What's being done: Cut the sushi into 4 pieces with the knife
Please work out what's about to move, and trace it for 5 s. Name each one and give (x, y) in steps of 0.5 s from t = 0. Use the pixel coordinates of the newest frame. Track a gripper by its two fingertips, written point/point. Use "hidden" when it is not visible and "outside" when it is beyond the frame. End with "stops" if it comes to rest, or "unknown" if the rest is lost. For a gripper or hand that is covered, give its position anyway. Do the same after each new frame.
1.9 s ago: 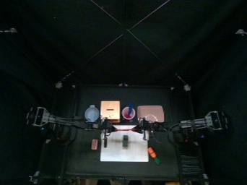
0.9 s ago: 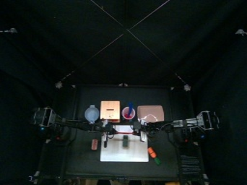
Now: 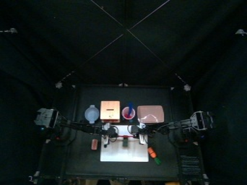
red knife: (125, 137) (125, 137) (125, 137) (125, 137) (125, 140) (126, 140) (126, 139) (126, 136) (126, 141) (126, 143) (126, 144)
sushi roll piece: (126, 137) (126, 137) (126, 137) (126, 138) (126, 137) (127, 129) (127, 122) stops
left gripper: (118, 137)/(118, 136) (118, 137)/(118, 136) (118, 137)/(118, 136) (119, 138)/(119, 136) (119, 140)/(119, 138) (120, 140)/(120, 139) (120, 140)/(120, 138) (120, 136)/(120, 135) (119, 141)/(119, 140) (120, 144)/(120, 142) (120, 145)/(120, 143)
right gripper: (133, 137)/(133, 136) (133, 137)/(133, 136) (133, 137)/(133, 136) (133, 138)/(133, 137) (132, 140)/(132, 139) (132, 140)/(132, 139) (132, 140)/(132, 138) (133, 136)/(133, 135) (134, 142)/(134, 140) (134, 144)/(134, 142) (133, 145)/(133, 143)

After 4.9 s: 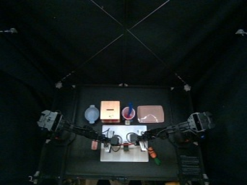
sushi roll piece: (126, 144) (126, 142) (126, 140) (126, 138) stops

